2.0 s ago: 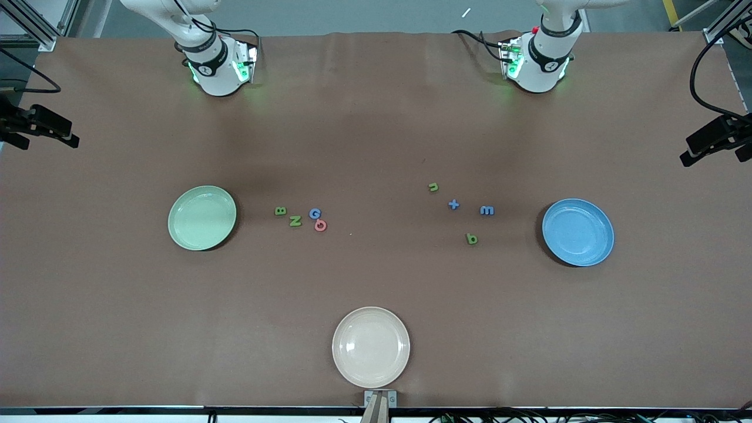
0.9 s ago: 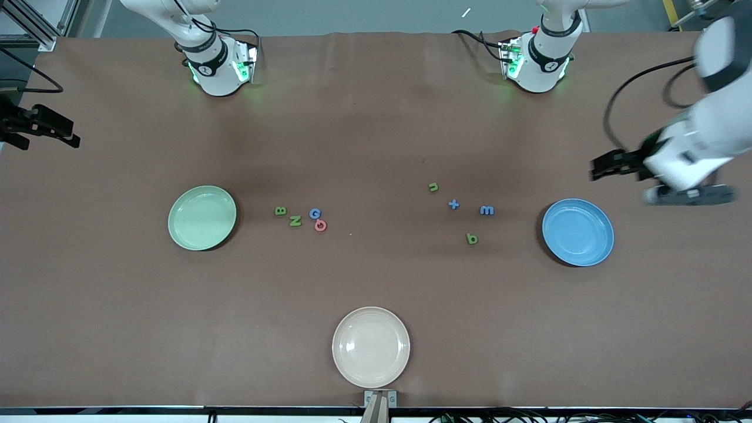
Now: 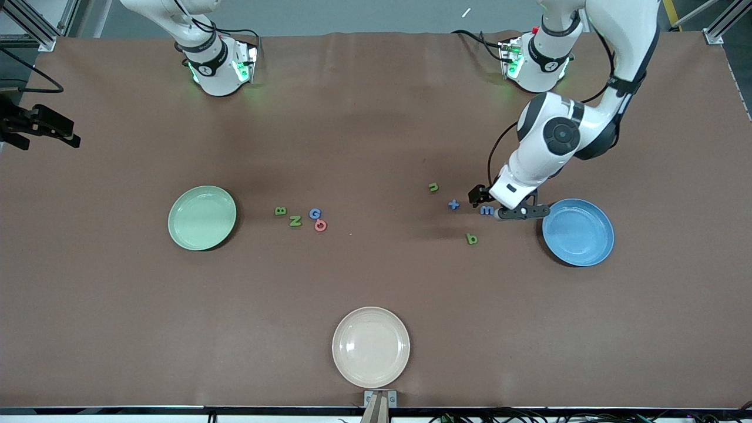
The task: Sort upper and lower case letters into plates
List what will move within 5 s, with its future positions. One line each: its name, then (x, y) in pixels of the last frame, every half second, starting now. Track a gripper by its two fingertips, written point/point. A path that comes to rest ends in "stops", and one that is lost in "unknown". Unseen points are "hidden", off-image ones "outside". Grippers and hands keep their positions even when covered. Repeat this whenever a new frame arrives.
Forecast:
robot's left gripper: (475, 205)/(505, 203) (470, 211)/(500, 209) (473, 211)/(496, 209) (473, 213)/(492, 211) (478, 215)/(491, 214) (514, 218)/(528, 216) (560, 212)/(574, 212) (578, 210)/(592, 212) (574, 213)/(588, 216) (574, 212)/(588, 216) (571, 213)/(594, 220)
robot's right gripper: (31, 146)/(78, 144) (31, 146)/(78, 144) (30, 145)/(77, 142) (28, 144)/(75, 142) (20, 143)/(68, 141) (16, 143)/(65, 141) (58, 191)/(100, 189) (94, 191)/(132, 193) (161, 204)/(195, 209) (224, 210)/(255, 216) (252, 212)/(281, 216)

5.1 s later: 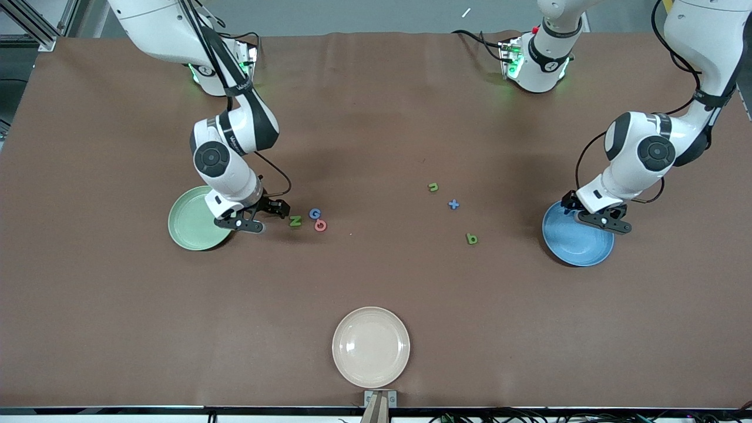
robot's left gripper: (568, 213)/(596, 221) (533, 218)/(565, 222) (484, 233)/(514, 225) (457, 242)/(483, 231) (457, 244)/(481, 234) (461, 244)/(479, 237) (466, 243)/(475, 240) (484, 247)/(493, 244) (535, 229)/(545, 228) (572, 223)/(582, 224) (585, 229)/(595, 231)
robot's right gripper: (254, 211)/(283, 215) (259, 208)/(282, 211) (265, 208)/(288, 211) (269, 210)/(287, 213) (270, 211)/(280, 213) (220, 216)/(232, 217) (190, 212)/(201, 213) (192, 206)/(203, 207) (195, 203)/(212, 204) (197, 204)/(227, 208) (228, 214)/(258, 219)

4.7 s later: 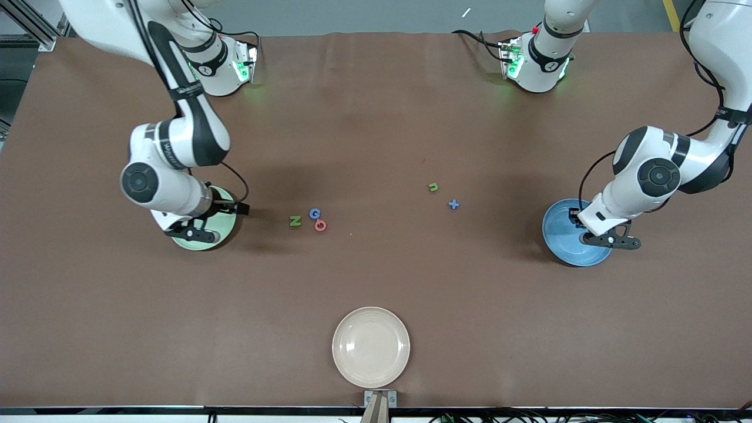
green letter N: (295, 221) (295, 221) (295, 221) (295, 221) (295, 221) hidden hidden hidden hidden hidden (219, 204)
robot's left gripper: (578, 225)/(588, 226) (586, 230)/(596, 231) (585, 231)/(595, 233) (582, 231)/(599, 234) (549, 222)/(582, 229) (478, 212)/(510, 208) (448, 215)/(475, 200) (442, 216)/(465, 200) (440, 215)/(461, 200) (442, 212)/(460, 200) (443, 210)/(454, 202)
robot's right gripper: (214, 207)/(244, 211) (237, 217)/(267, 222) (264, 222)/(291, 225) (274, 220)/(298, 224) (281, 220)/(303, 223) (287, 222)/(297, 223) (274, 222)/(284, 224) (220, 220)/(231, 221) (208, 210)/(219, 211) (212, 204)/(222, 205) (204, 203)/(228, 204)

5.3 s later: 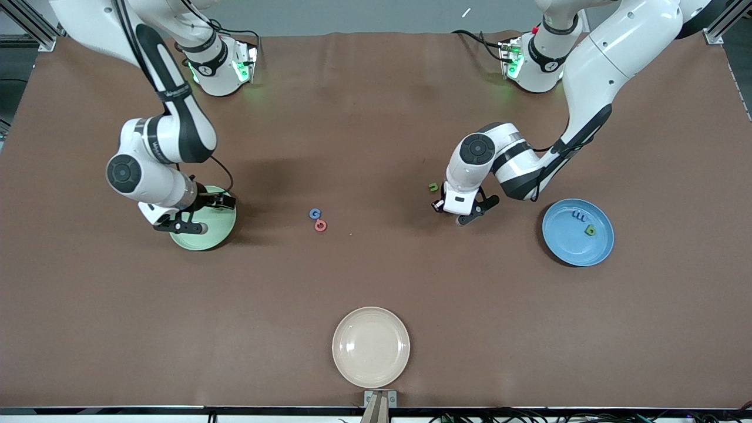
blue letter G: (315, 214) (315, 214) (315, 214) hidden hidden hidden (315, 214) hidden (296, 220) hidden hidden
robot's left gripper: (444, 209)/(451, 205) (457, 219)/(465, 214) (508, 221)/(517, 218) (552, 213)/(561, 211) (562, 217)/(571, 216) (560, 218)/(569, 217) (560, 219)/(569, 218) (553, 223)/(580, 221) (529, 224)/(561, 220) (455, 201)/(486, 194) (427, 196)/(455, 189)
robot's right gripper: (203, 204)/(232, 206) (248, 201)/(278, 203) (281, 203)/(310, 203) (306, 206)/(335, 208) (303, 213)/(332, 214) (303, 212)/(330, 213) (308, 213)/(325, 214) (308, 214)/(319, 215) (262, 219)/(273, 219) (209, 220)/(220, 219) (185, 225)/(196, 223)

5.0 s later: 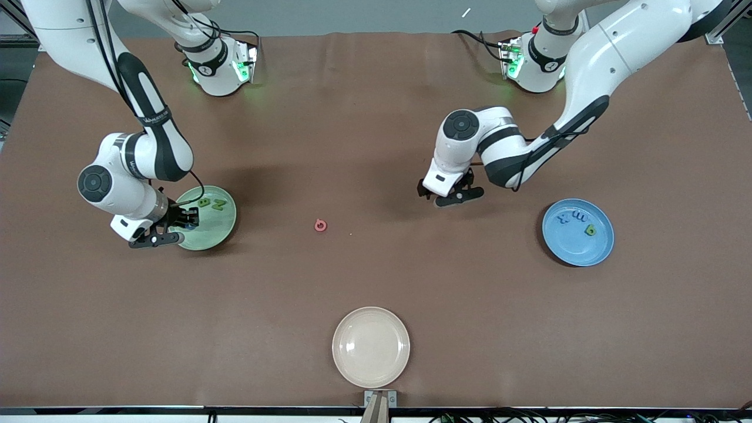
red letter Q: (321, 226) (321, 226) (321, 226) (321, 226) (321, 226) hidden (321, 226) (321, 226) (321, 226) hidden (211, 226)
robot's left gripper: (428, 197)/(457, 190) (423, 192)/(448, 186) (426, 189)/(438, 186) (427, 192)/(435, 190) (446, 211)/(454, 208) (510, 226)/(519, 224) (561, 232)/(570, 231) (583, 235)/(592, 234) (571, 241)/(580, 239) (569, 243)/(587, 241) (567, 247)/(598, 242)
robot's right gripper: (185, 225)/(196, 223) (192, 224)/(203, 222) (185, 221)/(209, 217) (226, 216)/(258, 217) (274, 220)/(304, 225) (298, 222)/(327, 227) (307, 223)/(332, 228) (311, 222)/(331, 226) (314, 221)/(325, 223) (263, 221)/(275, 223) (200, 225)/(211, 225)

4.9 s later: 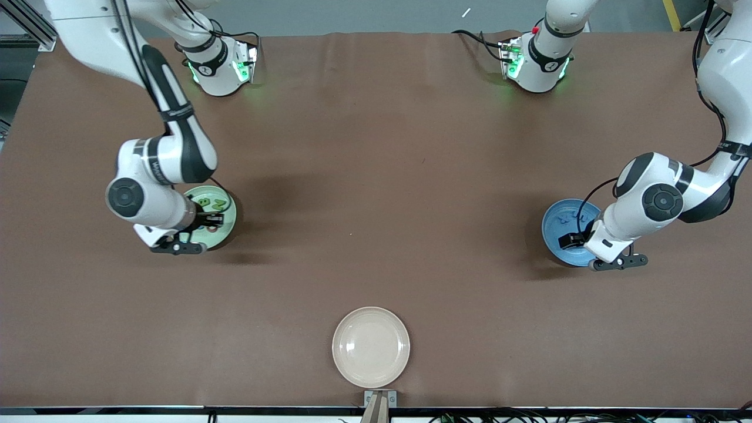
robot's left gripper: (565, 247)/(596, 243) (570, 239)/(601, 236) (558, 225)/(590, 223) (552, 215)/(584, 212) (555, 208)/(588, 205) (606, 182)/(647, 177) (646, 160)/(691, 156) (662, 151)/(709, 148) (658, 157)/(705, 154) stops
robot's right gripper: (206, 224)/(218, 224) (200, 222)/(211, 221) (203, 221)/(214, 221) (195, 221)/(220, 220) (145, 216)/(180, 216) (82, 217)/(123, 216) (57, 214)/(101, 213) (51, 213)/(95, 213) (44, 214)/(89, 214) (46, 203)/(91, 202) (40, 181)/(85, 181)

